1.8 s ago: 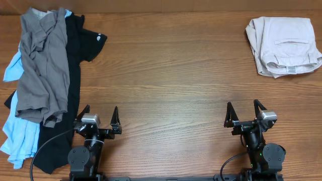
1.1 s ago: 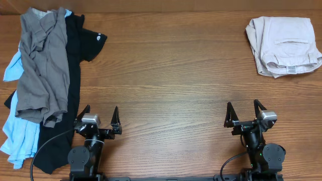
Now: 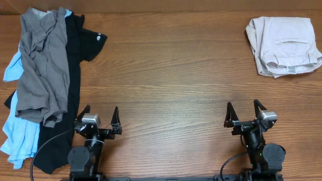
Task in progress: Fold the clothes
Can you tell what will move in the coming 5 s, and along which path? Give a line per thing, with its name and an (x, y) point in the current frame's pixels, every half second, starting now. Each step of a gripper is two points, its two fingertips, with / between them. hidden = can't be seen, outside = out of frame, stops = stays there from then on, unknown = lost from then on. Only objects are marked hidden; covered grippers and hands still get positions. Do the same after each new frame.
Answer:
grey shorts: (44, 69) (44, 69) (44, 69) (44, 69) (44, 69) (44, 69) (44, 69) (44, 69) (66, 64) (133, 63) (170, 65)
robot's left gripper: (90, 106)/(116, 107) (90, 106)/(116, 107) (93, 105)/(119, 108) (88, 104)/(118, 110) (95, 84)/(122, 89) (101, 59)/(125, 60) (27, 74)/(50, 63) (44, 88)/(46, 87) (70, 61)/(70, 61) (163, 38)/(163, 38) (188, 26)/(194, 27)
robot's right gripper: (229, 103)/(254, 101) (231, 103)/(256, 101) (229, 103)/(255, 99) (237, 91)/(266, 87) (232, 70)/(258, 70) (217, 63)/(237, 65) (216, 64)/(236, 67) (215, 68)/(235, 73) (216, 66)/(235, 69) (228, 63)/(245, 69) (246, 64)/(263, 74)

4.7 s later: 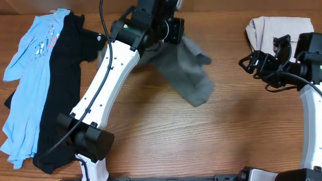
grey shorts: (169, 63) (172, 66) (175, 69) (178, 72) (175, 73) (172, 73) (171, 73) (171, 73) (172, 73) (177, 75) (184, 92)
robot's left gripper: (182, 28)/(182, 28) (183, 32)/(207, 40) (117, 42)/(141, 43) (151, 57)/(163, 60) (146, 95)/(151, 96) (139, 39)/(158, 44) (139, 50)/(153, 55) (149, 62)/(149, 62) (142, 56)/(142, 56) (172, 71)/(172, 71) (190, 100)/(202, 107)
robot's right gripper: (240, 63)/(256, 72) (246, 64)/(263, 75) (240, 67)/(257, 76) (238, 67)/(256, 75) (239, 67)/(256, 75) (239, 65)/(257, 73) (239, 65)/(257, 73) (239, 65)/(257, 73) (238, 67)/(256, 75) (238, 67)/(255, 75) (259, 50)/(276, 61)

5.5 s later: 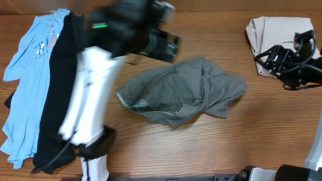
grey shorts: (182, 91) (182, 91) (183, 92) (184, 92) (184, 93) (184, 93) (180, 90) (174, 49) (169, 71) (171, 72) (173, 73)
robot's left gripper: (147, 45)/(176, 51) (105, 48)/(133, 45) (108, 59)/(134, 57) (109, 82)/(134, 80) (107, 92)/(130, 90) (120, 92)/(132, 92) (126, 75)/(126, 75) (101, 13)/(101, 13) (84, 31)/(84, 31) (110, 26)/(110, 26) (116, 38)/(116, 38)
robot's right gripper: (254, 60)/(270, 72) (188, 92)/(209, 94) (200, 119)/(204, 119) (203, 128)/(204, 128) (202, 124)/(204, 124) (202, 123)/(204, 124) (207, 100)/(207, 100) (270, 46)/(270, 46) (279, 50)/(280, 50) (250, 43)/(250, 43) (250, 51)/(250, 51)

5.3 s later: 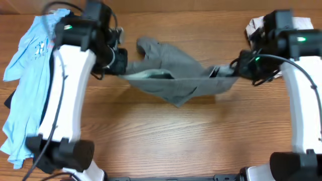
grey shorts: (174, 73) (171, 85) (172, 96) (173, 104) (173, 104) (173, 104) (173, 104) (173, 96) (172, 84) (172, 76) (173, 76)
robot's left gripper: (121, 73)/(121, 73) (119, 91)/(127, 91) (142, 73)/(155, 81) (165, 105)/(171, 119) (160, 115)/(172, 127) (156, 131)/(174, 138) (160, 126)/(173, 129) (164, 118)/(164, 118) (165, 39)/(165, 39) (170, 23)/(170, 23) (167, 29)/(167, 29)
robot's right gripper: (237, 77)/(237, 77) (222, 96)/(232, 98) (216, 102)/(231, 105) (231, 88)/(253, 96) (237, 85)/(259, 94) (237, 86)/(260, 95) (237, 86)/(260, 95) (235, 86)/(258, 95) (217, 88)/(237, 94) (177, 107)/(196, 108) (165, 123)/(183, 122)

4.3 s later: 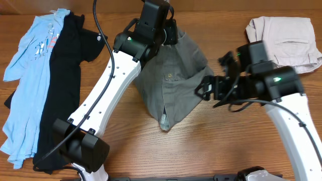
grey shorts: (172, 76) (172, 76) (173, 76) (174, 68) (173, 63) (171, 60) (167, 58) (167, 58) (169, 55) (173, 52) (179, 67)
robot's left gripper: (169, 27)/(169, 27) (169, 25)/(169, 25) (167, 29)/(167, 29) (166, 22)/(166, 22) (170, 16)/(170, 16) (158, 12)/(158, 12) (145, 11)/(145, 11) (144, 10)/(144, 10) outside outside (85, 24)/(85, 24)
robot's right gripper: (193, 94)/(214, 97) (162, 118)/(181, 117) (166, 121)/(183, 121) (167, 120)/(183, 120) (159, 104)/(169, 106) (167, 116)/(173, 118) (162, 110)/(164, 111) (163, 118)/(163, 118) (239, 57)/(240, 57) (285, 38)/(285, 38) (291, 45)/(292, 45)

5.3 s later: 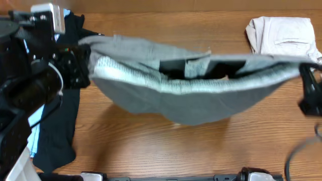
grey shorts: (187, 80) (184, 109) (175, 100) (173, 96) stops
robot's left gripper: (87, 50)/(87, 50) (82, 68)/(82, 68) (116, 56)/(116, 56) (110, 27)/(131, 22) (116, 39)/(140, 38) (118, 47)/(142, 47) (118, 47)/(142, 47) (118, 47)/(142, 47) (118, 46)/(142, 46) (121, 64)/(142, 63) (145, 78)/(166, 80)
robot's right gripper: (308, 66)/(308, 66) (304, 80)/(304, 80) (246, 52)/(246, 52) (219, 21)/(241, 26) (218, 48)/(240, 55) (219, 58)/(234, 62) (204, 84)/(218, 86) (217, 70)/(233, 75) (216, 61)/(232, 68) (199, 66)/(219, 68) (200, 79)/(220, 83)

